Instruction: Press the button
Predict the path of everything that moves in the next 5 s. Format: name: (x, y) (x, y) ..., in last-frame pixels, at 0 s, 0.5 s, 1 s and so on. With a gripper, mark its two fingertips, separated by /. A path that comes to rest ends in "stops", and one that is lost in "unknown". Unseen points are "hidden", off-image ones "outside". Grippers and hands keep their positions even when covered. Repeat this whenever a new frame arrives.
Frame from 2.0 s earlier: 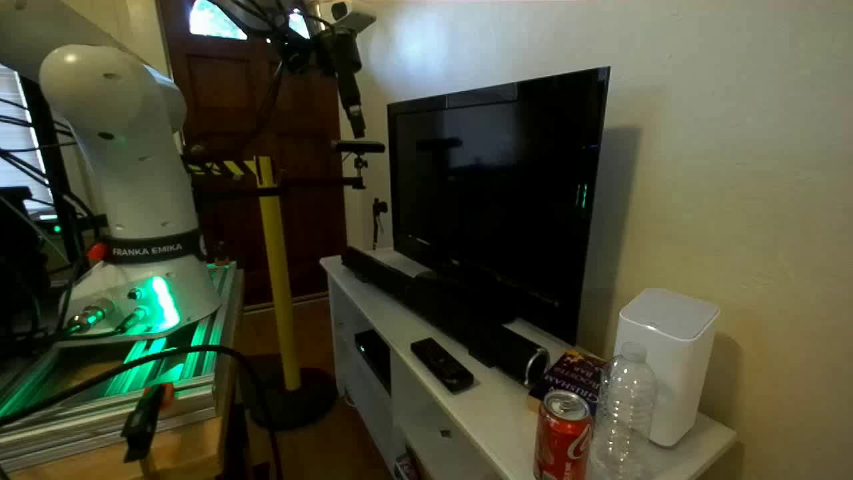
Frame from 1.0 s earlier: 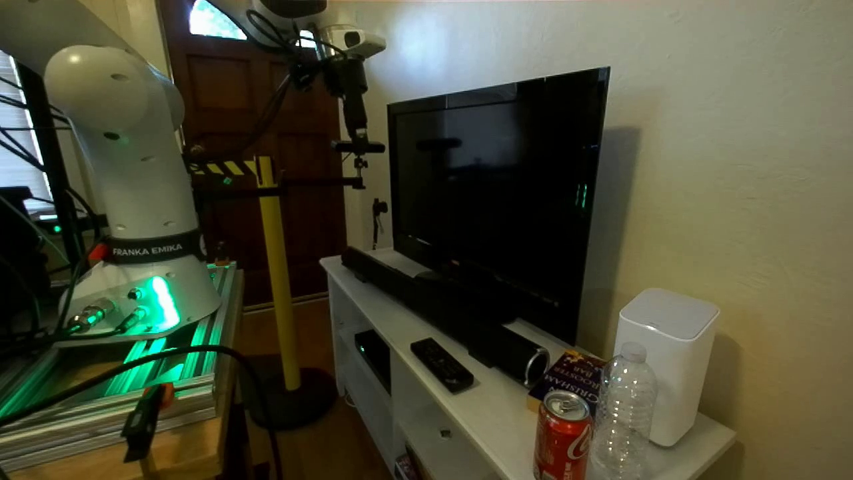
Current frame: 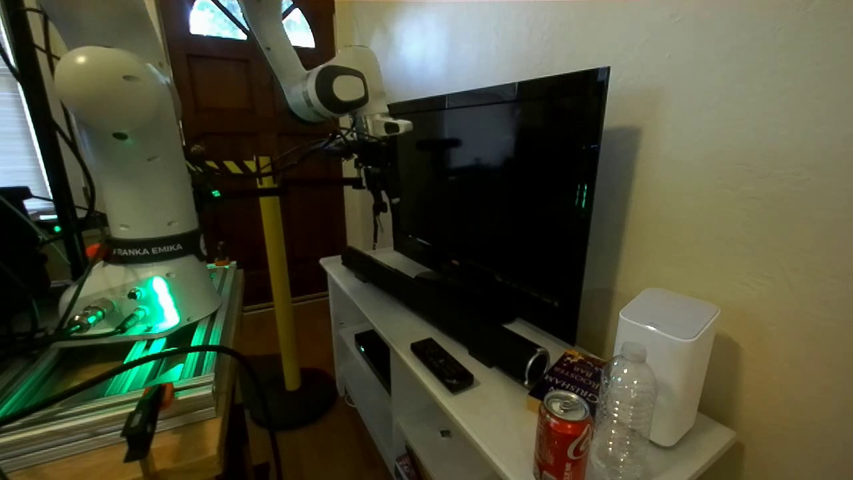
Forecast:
gripper: (396, 213)/(382, 208) (416, 226)/(398, 224) (420, 230)/(402, 228) (424, 243)/(408, 239) (426, 260)/(420, 258) (424, 271)/(423, 271) (427, 274)/(426, 274) (426, 276)/(426, 276) stops

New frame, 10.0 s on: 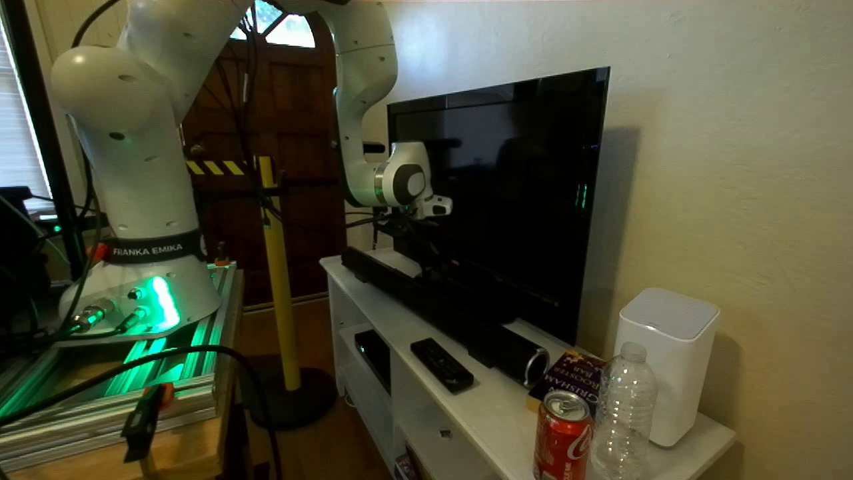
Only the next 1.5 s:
gripper: (427, 276)/(427, 276) (428, 257)/(420, 254) (422, 234)/(407, 228) (417, 223)/(401, 216)

